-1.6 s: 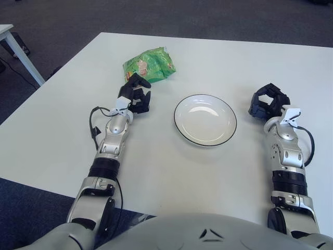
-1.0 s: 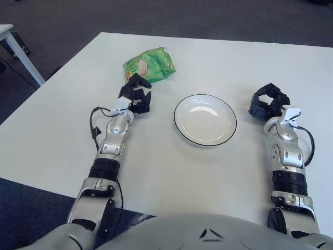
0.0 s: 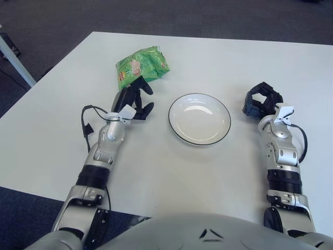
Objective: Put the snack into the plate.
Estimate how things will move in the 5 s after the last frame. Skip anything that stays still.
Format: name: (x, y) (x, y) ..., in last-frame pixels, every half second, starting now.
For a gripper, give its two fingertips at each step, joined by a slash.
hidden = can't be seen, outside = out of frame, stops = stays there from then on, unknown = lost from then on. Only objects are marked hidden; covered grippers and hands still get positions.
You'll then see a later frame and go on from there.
green snack bag: (142, 66) (141, 66) (140, 66) (140, 66) (140, 66) (140, 66) (140, 66) (140, 66) (140, 66) (138, 67) (134, 68)
left gripper: (152, 103)/(152, 94) (151, 101)/(149, 88) (150, 96)/(147, 78) (148, 80)/(143, 52) (147, 75)/(141, 40) (149, 70)/(142, 34) (152, 71)/(145, 37) (154, 75)/(146, 43) (157, 78)/(147, 47) (158, 81)/(147, 50) (156, 82)/(143, 51)

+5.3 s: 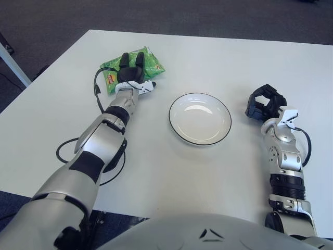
green snack bag: (131, 68) (135, 75) (139, 82) (143, 88) (143, 90) (141, 90) (140, 90) (139, 90) (138, 90) (136, 90) (135, 88)
left gripper: (155, 83)/(141, 53) (157, 91)/(146, 60) (158, 99)/(151, 68) (159, 103)/(153, 72) (157, 94)/(146, 59) (156, 90)/(142, 50) (157, 92)/(144, 51) (157, 95)/(150, 59) (155, 96)/(155, 69) (152, 93)/(157, 70) (152, 93)/(156, 70)
right gripper: (252, 95)/(253, 94) (251, 95)/(252, 94) (250, 94)/(252, 93) (249, 95)/(250, 94) (247, 95)/(248, 94) stops

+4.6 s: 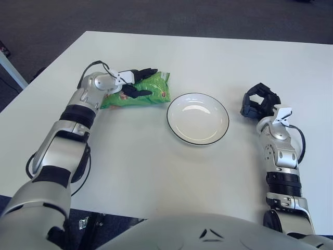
green snack bag: (135, 90) (135, 88) (135, 86) (135, 82) (133, 80) (134, 77) (146, 72) (169, 71) (191, 75) (200, 82) (204, 90)
left gripper: (151, 93)/(157, 70) (152, 93)/(156, 70) (152, 94)/(155, 69) (149, 91)/(151, 67) (146, 88)/(148, 65) (146, 86)/(150, 63) (155, 86)/(164, 63) (173, 87)/(187, 65) (188, 92)/(207, 72) (195, 99)/(218, 81) (199, 105)/(223, 89)

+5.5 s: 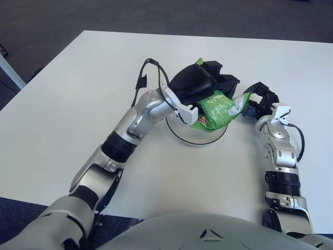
green snack bag: (207, 97) (203, 102) (191, 110) (185, 113) (184, 113) stops
white plate with dark rim: (197, 119) (197, 119) (190, 119) (187, 120) stops
left gripper: (203, 111)/(229, 97) (201, 115)/(225, 103) (192, 121)/(215, 110) (184, 129)/(212, 114) (187, 133)/(223, 107) (195, 134)/(240, 92) (198, 133)/(246, 79) (191, 127)/(234, 66) (176, 105)/(198, 44) (162, 91)/(170, 46) (134, 96)/(135, 77)

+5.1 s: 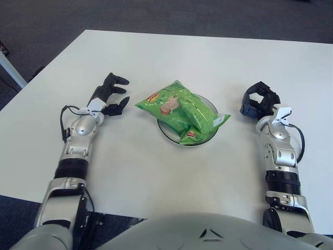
green snack bag: (182, 112) (185, 113) (185, 113) (186, 113) (188, 113) (191, 113) stops
left gripper: (129, 97)/(129, 83) (122, 94)/(119, 81) (113, 83)/(116, 79) (118, 83)/(123, 80) (134, 88)/(139, 84) (143, 94)/(147, 89) stops
right gripper: (246, 93)/(248, 92) (246, 93)/(247, 92) (245, 94)/(247, 93) (246, 94)/(248, 93) (246, 94)/(247, 93) (245, 94)/(247, 93) (248, 94)/(247, 92) (250, 93)/(247, 92) (254, 91)/(250, 89) (258, 89)/(253, 87) (257, 89)/(254, 87)

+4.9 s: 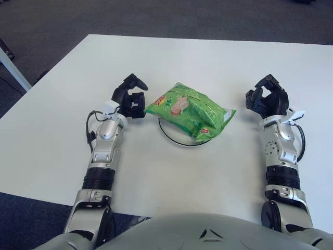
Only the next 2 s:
right gripper: (260, 88)/(255, 86) (247, 91)/(247, 88) stops

